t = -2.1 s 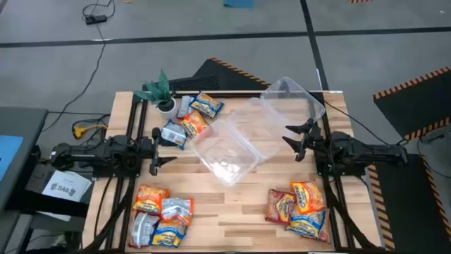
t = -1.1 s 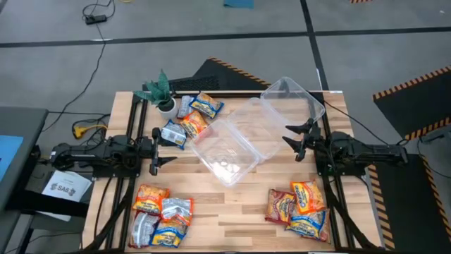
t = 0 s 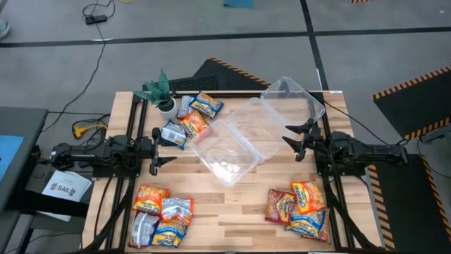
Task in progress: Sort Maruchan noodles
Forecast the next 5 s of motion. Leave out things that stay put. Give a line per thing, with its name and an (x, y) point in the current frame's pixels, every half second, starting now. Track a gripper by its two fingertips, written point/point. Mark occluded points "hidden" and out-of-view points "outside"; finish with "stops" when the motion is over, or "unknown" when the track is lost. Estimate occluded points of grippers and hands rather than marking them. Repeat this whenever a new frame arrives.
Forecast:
robot's right gripper: (283, 138)/(286, 127) (283, 137)/(286, 127) (283, 137)/(286, 127) (283, 137)/(286, 127) (283, 137)/(286, 127) (283, 137)/(286, 127) (283, 137)/(286, 127) (287, 132)/(288, 124) (298, 139)/(293, 129) (288, 164)/(283, 151) (289, 195)/(284, 183)

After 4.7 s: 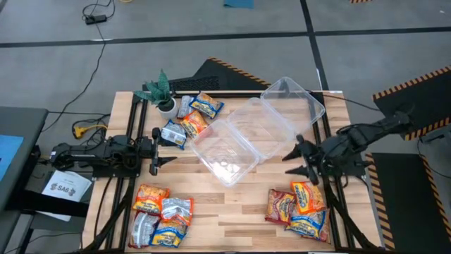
dark red noodle packet: (280, 207) (280, 207) (280, 207) (280, 206) (275, 173) (269, 132) (276, 108) (289, 101) (294, 114) stops
robot's right gripper: (286, 173)/(283, 161) (290, 205)/(285, 192) (286, 205)/(283, 193) (284, 206)/(282, 194) (282, 204)/(282, 203) (268, 163)/(268, 162) (303, 97)/(303, 96) (294, 98)/(296, 97) (285, 104)/(293, 98) (269, 142)/(269, 128) (267, 156)/(267, 142)

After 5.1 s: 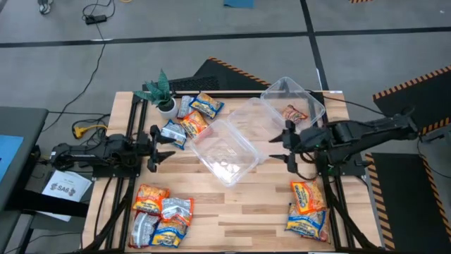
robot's left gripper: (176, 141)/(176, 152) (175, 146)/(171, 158) (174, 170)/(172, 181) (168, 211)/(169, 222) (148, 214)/(155, 222) (149, 216)/(157, 225) (146, 216)/(154, 224) (151, 225)/(151, 225) (154, 225)/(154, 225) (151, 221)/(156, 228) (144, 220)/(154, 233)

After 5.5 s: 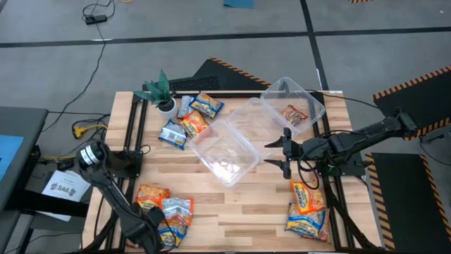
dark red noodle packet with white back: (142, 231) (142, 230) (151, 218) (183, 174) (211, 151) (222, 125) (250, 110) (279, 95) (288, 100) (289, 107) (287, 108)
robot's left gripper: (137, 220)/(146, 234) (141, 223)/(143, 227) (144, 226)/(144, 226) (186, 173)/(186, 173) (213, 149)/(213, 150) (224, 122)/(224, 122) (260, 91)/(260, 91) (285, 91)/(285, 92) (282, 88)/(286, 97) (273, 89)/(277, 99) (241, 86)/(246, 99)

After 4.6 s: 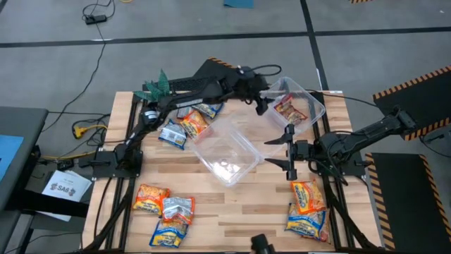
orange noodle packet: (308, 197) (308, 197) (308, 197) (308, 197) (308, 197) (308, 196) (308, 195) (309, 194) (289, 190) (269, 185) (254, 131)
robot's left gripper: (269, 87)/(274, 98) (235, 92)/(240, 105) (195, 135)/(197, 150) (188, 136)/(190, 150) stops
robot's right gripper: (265, 159)/(264, 143) (265, 160)/(264, 144) (264, 160)/(263, 144) (268, 158)/(270, 145) (306, 194)/(312, 181) (311, 193)/(317, 182) (307, 196)/(315, 187) (308, 194)/(315, 186) (311, 191)/(311, 191) (277, 204)/(277, 204) (258, 131)/(258, 130)

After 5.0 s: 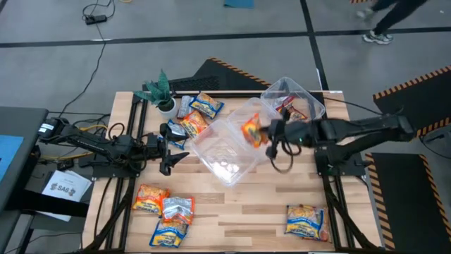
robot's left gripper: (188, 137)/(189, 152) (188, 137)/(189, 152) (189, 138)/(189, 152) (189, 138)/(189, 152) (189, 138)/(189, 152) (189, 138)/(190, 153) (190, 142)/(189, 156) (191, 149)/(191, 164) (184, 163)/(184, 177) (185, 164)/(185, 177) (185, 152)/(185, 166)
robot's right gripper: (258, 131)/(258, 130) (256, 121)/(259, 118) (267, 141)/(271, 129) (276, 159)/(277, 146) stops

